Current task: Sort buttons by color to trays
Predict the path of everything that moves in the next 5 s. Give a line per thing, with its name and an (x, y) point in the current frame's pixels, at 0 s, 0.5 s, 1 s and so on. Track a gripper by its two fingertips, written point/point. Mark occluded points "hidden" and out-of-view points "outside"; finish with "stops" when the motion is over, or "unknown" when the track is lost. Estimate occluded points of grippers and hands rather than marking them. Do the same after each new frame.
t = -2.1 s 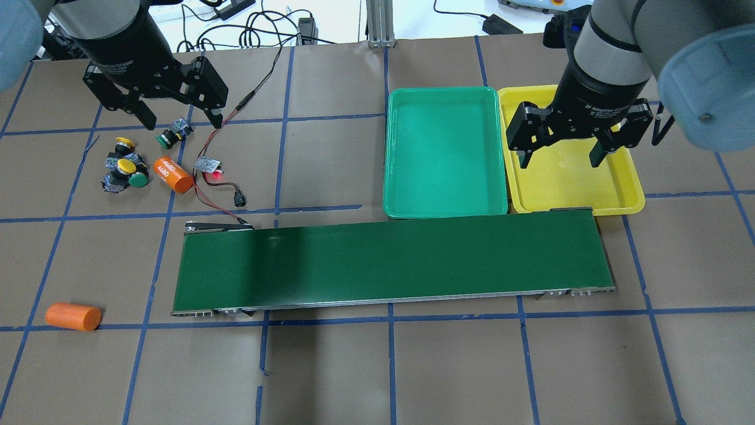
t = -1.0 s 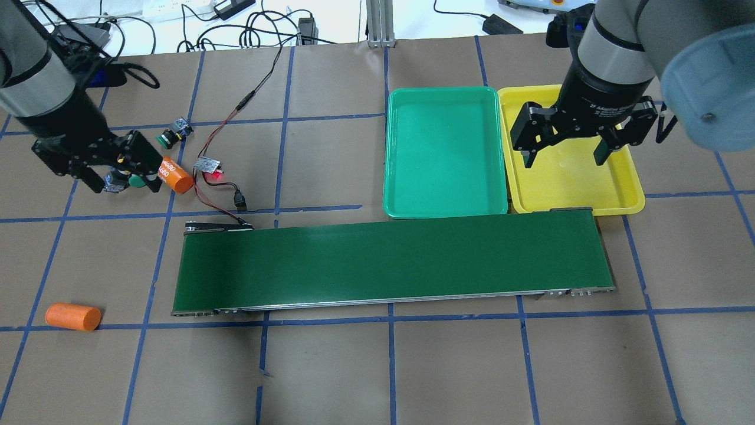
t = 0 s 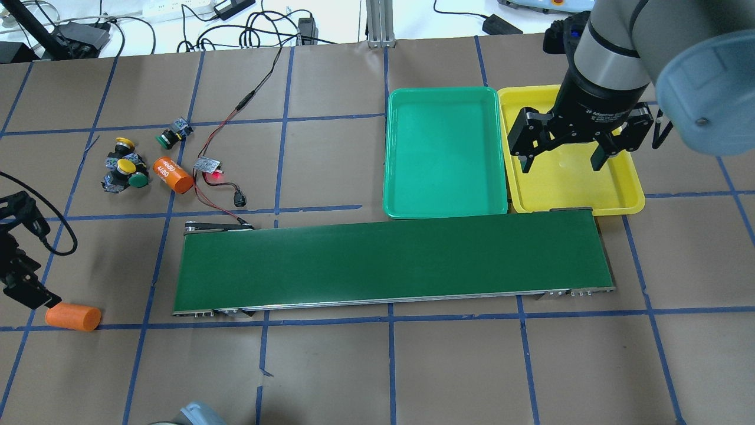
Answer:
plain orange cylinder: (73, 316) (73, 316) (73, 316) (73, 315) (72, 303) (71, 292) (117, 260) (184, 231) (208, 251) (221, 265) (229, 262)
robot's left gripper: (38, 270)/(57, 301) (49, 285)/(58, 322) (60, 294)/(67, 331) (63, 301)/(71, 337) (71, 306)/(77, 329) (63, 294)/(69, 314) (103, 244)/(105, 266) (182, 220)/(180, 244) (204, 244)/(203, 268) (201, 244)/(200, 278) (155, 202)/(159, 246)

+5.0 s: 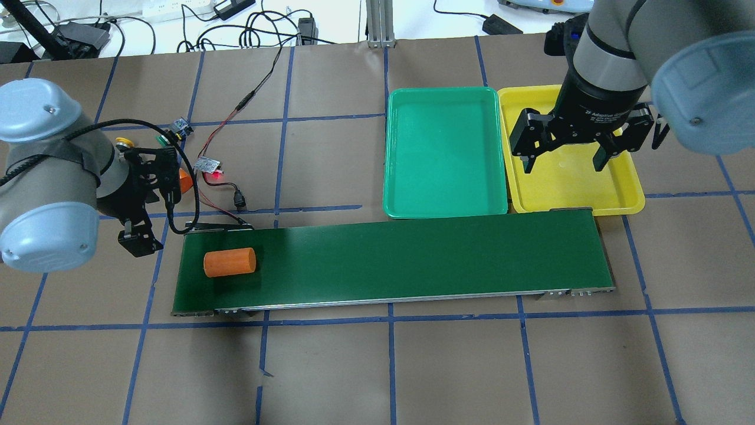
plain orange cylinder: (229, 262) (239, 262) (248, 262) (258, 261) (267, 261) (276, 260) (286, 260) (295, 259) (305, 258) (314, 258) (323, 257)
orange cylinder marked 4680: (173, 175) (173, 175) (173, 175) (173, 175) (173, 175) (171, 176) (166, 169) (169, 200) (178, 227) (200, 249) (217, 263)
robot's left gripper: (157, 203)/(160, 247) (139, 165)/(138, 205) (155, 146)/(138, 183) (172, 147)/(156, 183) (177, 154)/(163, 189) (179, 164)/(169, 191) (173, 164)/(167, 184) (162, 182)/(159, 204) (183, 225)/(182, 247) (204, 246)/(202, 269) (204, 237)/(202, 275)
robot's right gripper: (529, 167)/(593, 166) (529, 167)/(593, 165) (529, 168)/(594, 166) (529, 168)/(593, 167) (528, 168)/(593, 167) (528, 168)/(593, 167) (527, 169)/(592, 167) (526, 182)/(590, 180) (527, 186)/(590, 184) stops

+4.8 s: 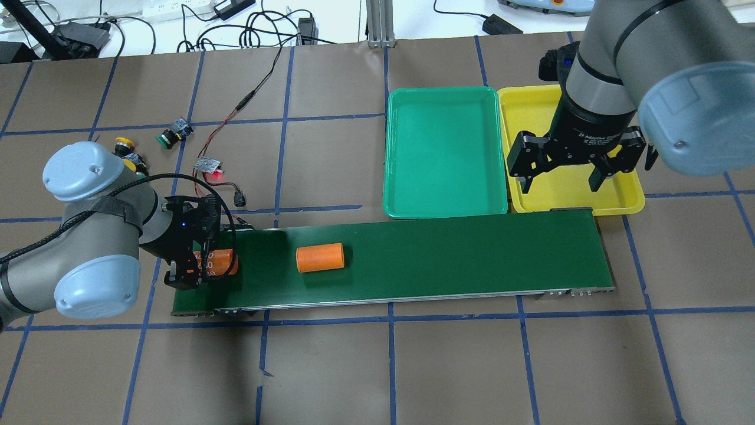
plain orange cylinder: (320, 257) (329, 257) (339, 257) (349, 256) (358, 255) (368, 255) (377, 255) (387, 254) (397, 254) (407, 253) (417, 252)
orange cylinder marked 4680: (215, 263) (222, 263) (230, 261) (239, 261) (249, 261) (258, 260) (268, 259) (278, 259) (287, 258) (297, 258) (306, 257)
green push button: (175, 133) (175, 133) (175, 133) (175, 133) (175, 133) (175, 133) (182, 149) (194, 175) (207, 205) (225, 242) (240, 268)
robot's left gripper: (209, 249)/(207, 276) (177, 198)/(180, 241) (140, 121)/(156, 154) (157, 117)/(178, 140) (166, 112)/(185, 136) (173, 127)/(186, 144) (172, 126)/(182, 135) (179, 147)/(195, 153) (203, 210)/(224, 212) (217, 248)/(238, 248) (212, 242)/(251, 244)
robot's right gripper: (526, 187)/(589, 186) (526, 190)/(588, 189) (526, 193)/(588, 191) (525, 199)/(587, 197) (525, 200)/(587, 199) (525, 206)/(587, 205) stops

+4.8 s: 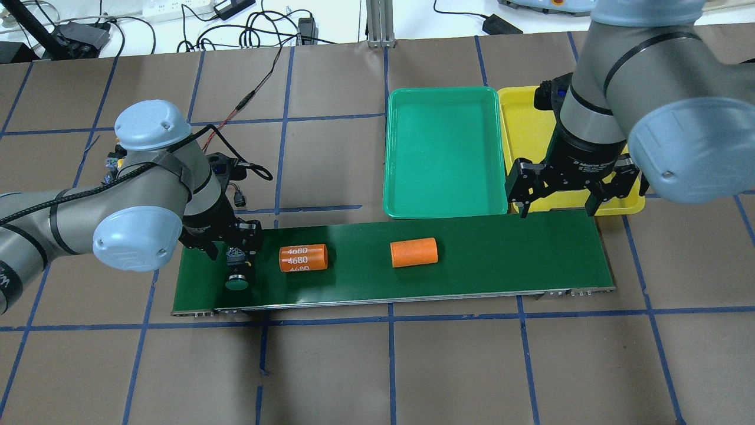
plain orange cylinder: (414, 253) (424, 252) (434, 251) (444, 250) (453, 249) (463, 248) (474, 248) (485, 247) (495, 247) (505, 247) (516, 246)
orange cylinder marked 4680: (303, 257) (313, 257) (323, 257) (333, 256) (342, 256) (353, 255) (363, 255) (373, 254) (383, 253) (394, 253) (405, 252)
green push button: (237, 268) (247, 267) (258, 267) (268, 265) (277, 264) (287, 264) (297, 263) (308, 262) (318, 262) (328, 262) (338, 261)
yellow push button: (119, 176) (119, 176) (119, 176) (119, 176) (119, 176) (114, 174) (127, 185) (176, 228) (202, 253) (225, 270) (239, 265)
robot's left gripper: (220, 256)/(251, 257) (173, 192)/(218, 198) (100, 157)/(134, 174) (87, 168)/(109, 191) (98, 174)/(114, 197) (109, 181)/(116, 190) (113, 185)/(122, 192) (172, 236)/(188, 238) (204, 278)/(221, 278) (216, 280)/(234, 281) (190, 252)/(236, 257)
robot's right gripper: (524, 212)/(586, 211) (522, 209)/(584, 209) (520, 208)/(582, 210) (519, 210)/(581, 212) (518, 210)/(580, 213) (511, 208)/(572, 212) (496, 210)/(556, 214) (485, 212)/(545, 214) stops

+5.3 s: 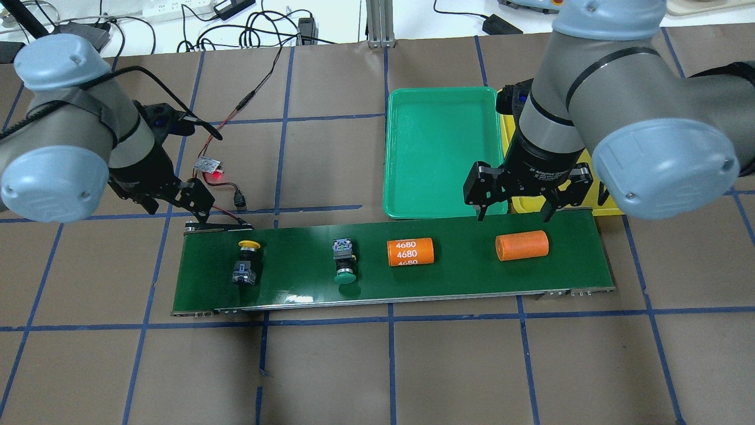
plain orange cylinder: (521, 246) (532, 245) (543, 244) (554, 243) (564, 242) (575, 242) (585, 241) (598, 241) (615, 238) (637, 234) hidden
orange cylinder marked 4680: (410, 251) (420, 251) (431, 250) (442, 250) (452, 249) (463, 248) (473, 248) (484, 247) (494, 246) (504, 246) hidden
green push button: (344, 261) (354, 261) (365, 259) (374, 259) (385, 259) (396, 257) (406, 257) (416, 256) (427, 256) (438, 256) (449, 256)
yellow push button: (247, 263) (257, 262) (267, 262) (277, 261) (287, 260) (298, 260) (307, 259) (318, 259) (328, 258) (339, 257) (349, 257)
green push button: hidden (136, 171) (136, 171) (135, 171) (133, 168) (141, 170) (180, 218) (222, 248) (244, 258) (253, 256) (265, 255)
robot's left gripper: (159, 212)/(206, 220) (117, 165)/(160, 169) (107, 165)/(148, 163) (110, 178)/(148, 175) (129, 175)/(143, 173) (134, 173)/(149, 171) (178, 225)/(195, 224) (220, 256)/(237, 254) (207, 250)/(244, 246) (143, 176)/(191, 173) (88, 137)/(129, 138)
robot's right gripper: (482, 215)/(541, 216) (482, 215)/(541, 216) (483, 220)/(542, 221) (483, 221)/(542, 222) (484, 224)/(542, 225) (479, 221)/(537, 222) (458, 220)/(513, 219) (450, 220)/(504, 219) (427, 228)/(478, 227) (426, 248)/(475, 246) (428, 254)/(470, 253)

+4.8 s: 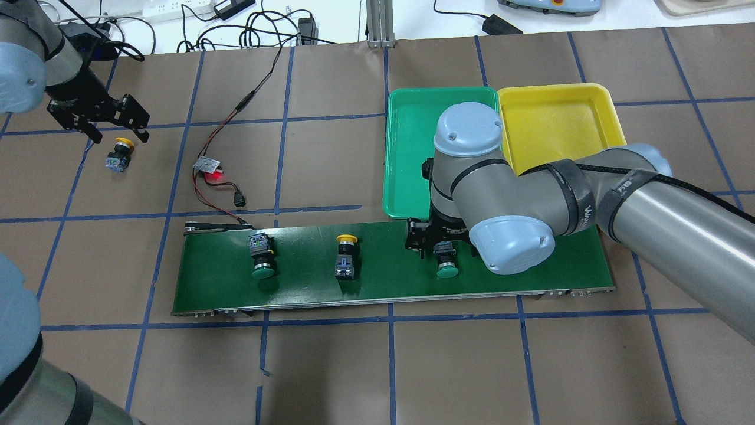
orange cylinder marked 4680: hidden hidden hidden (542, 243) (552, 242) (562, 241) (572, 241) (582, 239) (594, 238) (605, 237) (646, 259)
green push button: (446, 256) (454, 256) (455, 213) (453, 169) (447, 163) (441, 158) stops
yellow push button: (346, 257) (356, 256) (366, 256) (375, 255) (385, 254) (394, 254) (404, 253) (415, 253) (424, 252) (434, 252) (445, 250)
green push button: (262, 255) (271, 255) (281, 254) (290, 254) (300, 253) (309, 253) (318, 252) (328, 251) (339, 251) (349, 250) (359, 250)
yellow push button: (120, 155) (120, 155) (122, 155) (127, 159) (146, 178) (171, 203) (218, 228) (243, 242) (255, 243) (268, 244) (277, 243)
robot's left gripper: (103, 141)/(146, 140) (83, 140)/(119, 143) (96, 155)/(129, 157) (112, 161)/(130, 162) (118, 161)/(134, 161) (167, 212)/(187, 211) (218, 238)/(238, 236) (235, 253)/(257, 251) (224, 253)/(262, 250) (188, 212)/(243, 208) (163, 189)/(225, 185)
robot's right gripper: (425, 253)/(472, 251) (440, 255)/(468, 254) (444, 229)/(466, 229) (442, 160)/(464, 161) (435, 149)/(455, 150) (437, 143)/(480, 145) (457, 137)/(507, 141) (480, 152)/(539, 158) (479, 180)/(538, 186) (472, 208)/(527, 214) (452, 221)/(501, 225)

